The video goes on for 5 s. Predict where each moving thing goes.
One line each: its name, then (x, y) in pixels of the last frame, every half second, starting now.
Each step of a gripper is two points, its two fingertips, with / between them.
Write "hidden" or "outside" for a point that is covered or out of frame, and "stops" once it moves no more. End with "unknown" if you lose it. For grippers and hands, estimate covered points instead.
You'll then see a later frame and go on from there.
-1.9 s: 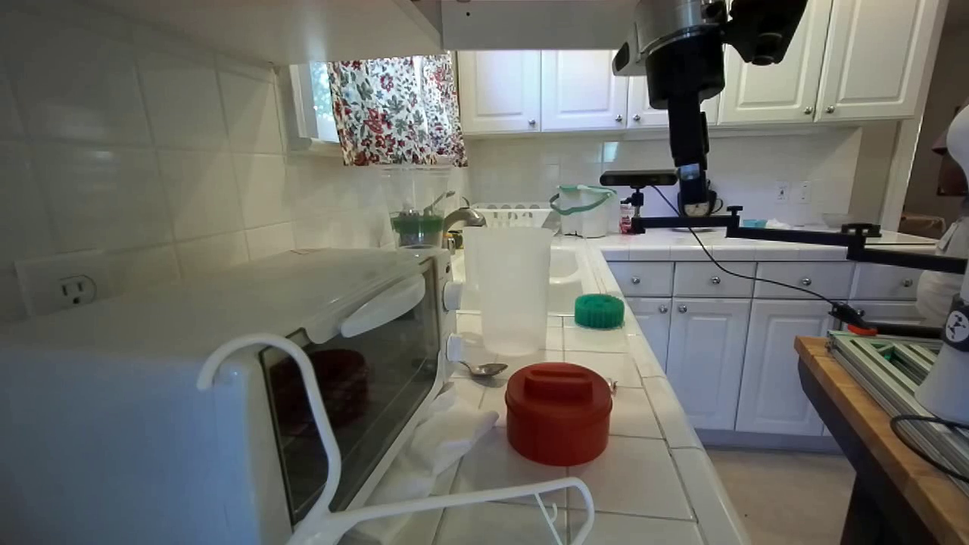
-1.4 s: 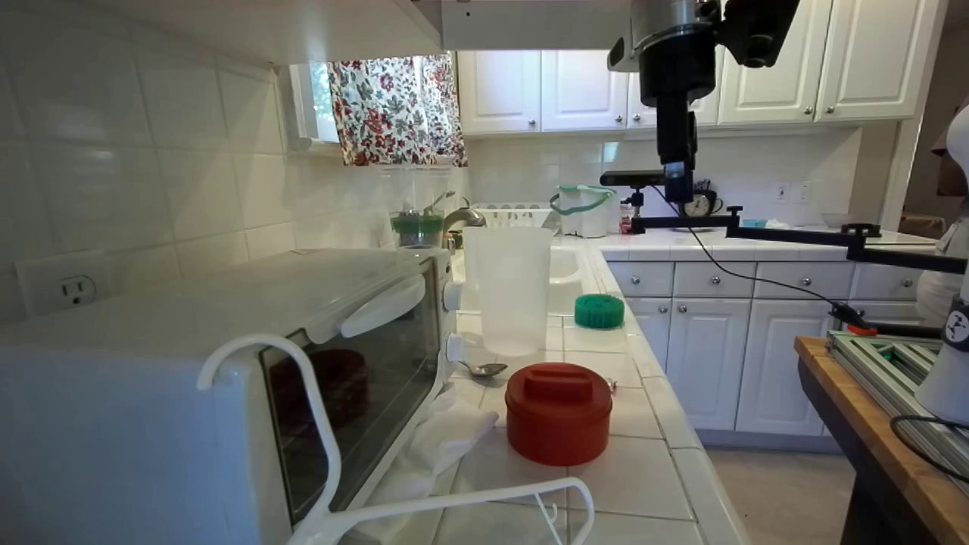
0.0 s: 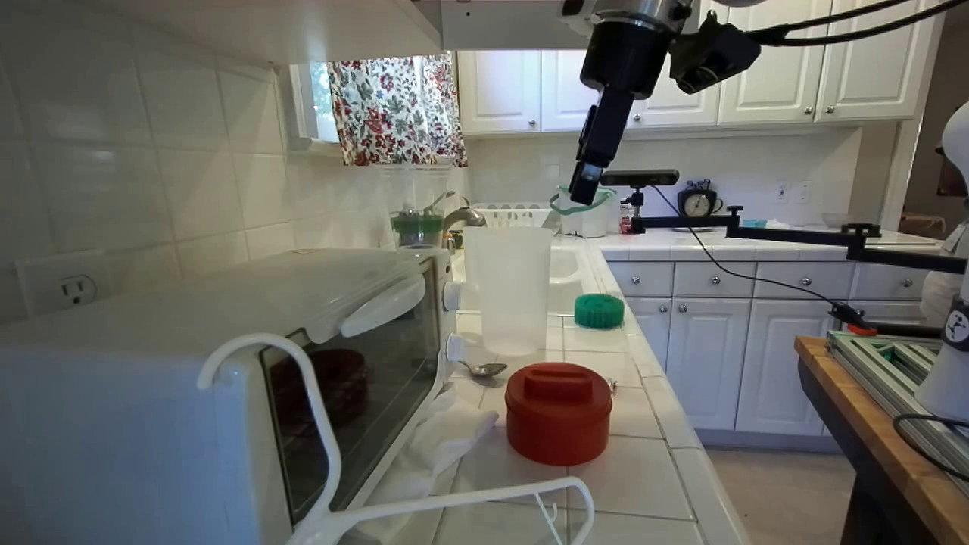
gripper: (575, 193)/(580, 202) (558, 177)/(572, 185) (522, 159)/(548, 167) (507, 175)/(536, 189) (502, 173)/(538, 189) (472, 167)/(513, 192) (449, 156)/(491, 189) (440, 147)/(485, 184) (436, 159)/(479, 194) (431, 179)/(449, 195) (445, 187)/(448, 189)

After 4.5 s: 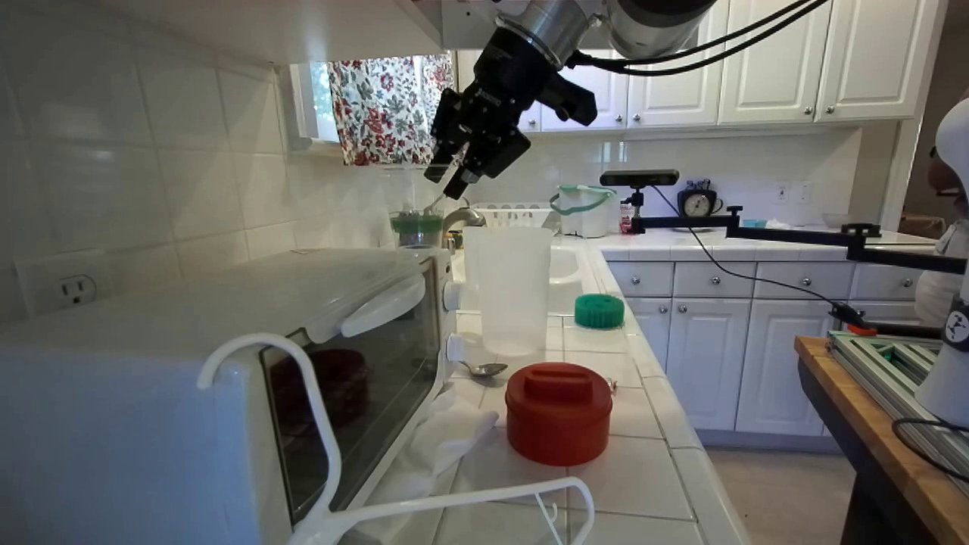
clear plastic cup with green band: (416, 210) (428, 209) (483, 218) (532, 257) (562, 282) (580, 295) (593, 305) (599, 314) (598, 322) stops
gripper: (431, 179)/(450, 196) (443, 187)/(446, 189) (498, 190)/(502, 191) (549, 227)/(553, 228) (575, 260)/(579, 261) (596, 256)/(599, 256) (599, 268)/(602, 270) (601, 293)/(603, 294) (594, 295)/(603, 301) (585, 281)/(609, 300) (582, 276)/(612, 298)

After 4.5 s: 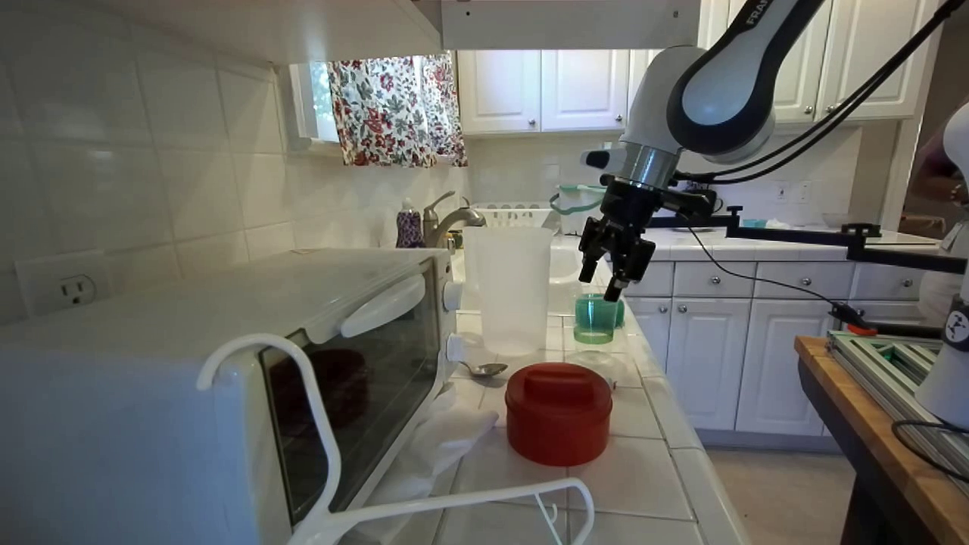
gripper: (585, 282)/(609, 300) (583, 276)/(612, 298) (582, 266)/(618, 285) (560, 224)/(607, 238) (586, 214)/(632, 212) (592, 217)/(633, 213) (592, 217)/(633, 213) (567, 207)/(606, 208) (547, 185)/(582, 195) (575, 124)/(614, 130) (622, 98)/(669, 100)

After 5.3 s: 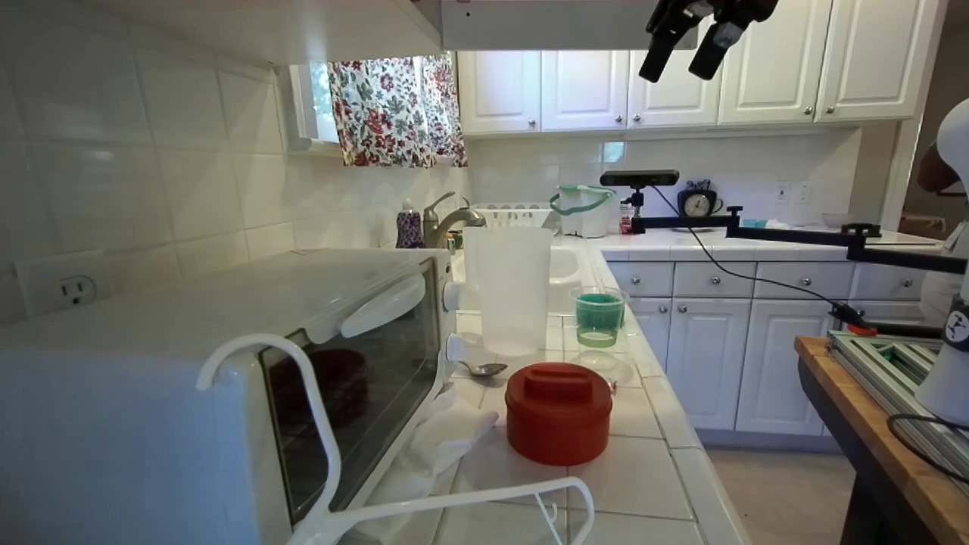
gripper: (648, 75)/(696, 74) (671, 51)/(710, 43) (681, 47)/(710, 39) (683, 53)/(704, 43) (625, 107)/(641, 102) (580, 154)/(597, 149) (561, 197)/(576, 201) (558, 209)/(576, 227) (548, 210)/(569, 233) (538, 215)/(556, 240) (530, 219)/(546, 245)

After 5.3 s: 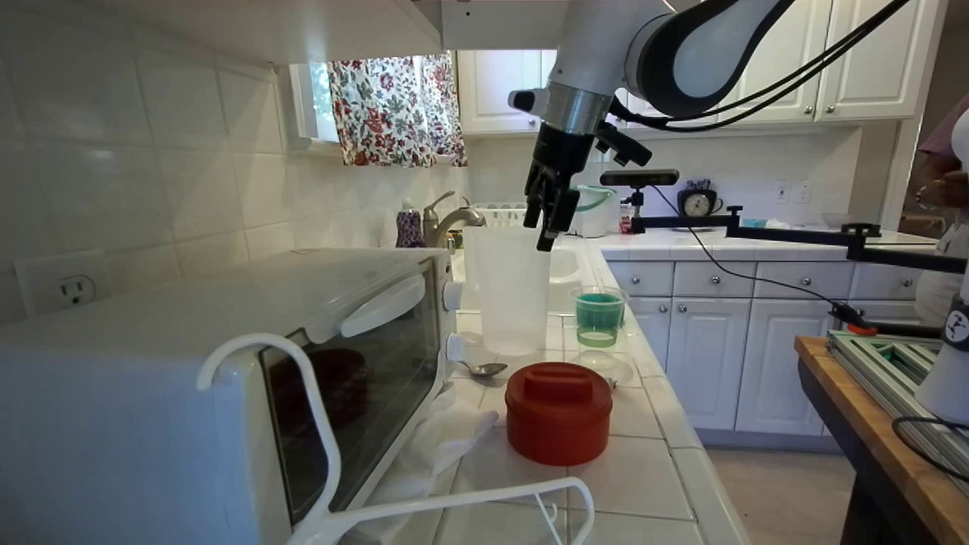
translucent white pitcher: (510, 289) (510, 289) (516, 282) (511, 277) (506, 263) (514, 266) (525, 280) (531, 300) (529, 319) (527, 332) (526, 334)
round red lidded container: (559, 413) (559, 413) (559, 413) (559, 413) (559, 413) (559, 413) (559, 414) (564, 423) (573, 440) stops
gripper: (528, 226)/(542, 249) (528, 240)/(532, 248) (528, 245)/(529, 246) (524, 243)/(524, 244) (514, 214)/(515, 215) (532, 216)/(533, 217) (542, 221)/(543, 222) (548, 240)/(549, 241) (546, 255)/(547, 257) (544, 269)/(546, 270) (539, 257)/(555, 272)

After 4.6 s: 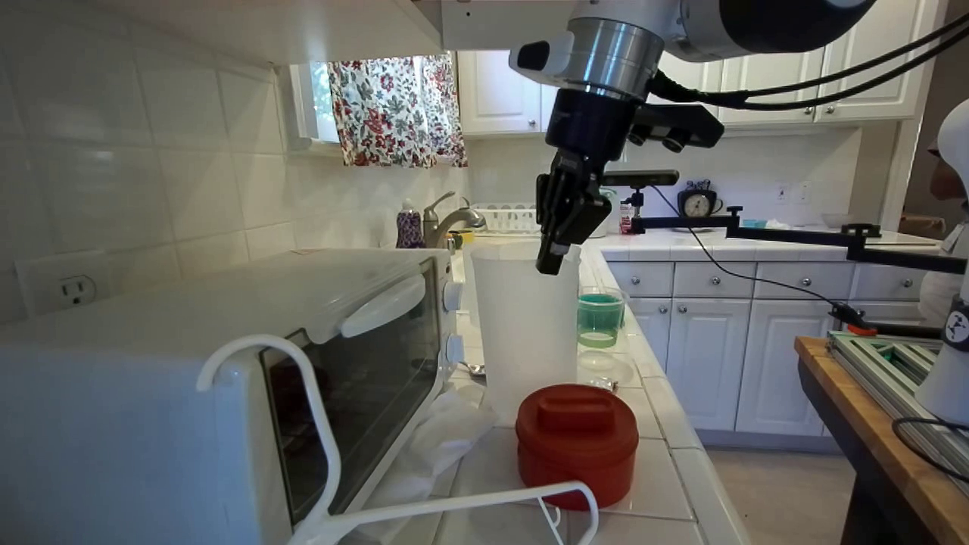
gripper: (544, 268)/(546, 271) (540, 247)/(561, 266) (569, 202)/(616, 223) (576, 262)/(615, 280) (566, 284)/(603, 307) (560, 281)/(590, 303) (560, 305)/(585, 333) (565, 334)/(583, 370) (567, 356)/(580, 398) (571, 368)/(585, 414) (576, 390)/(587, 429)

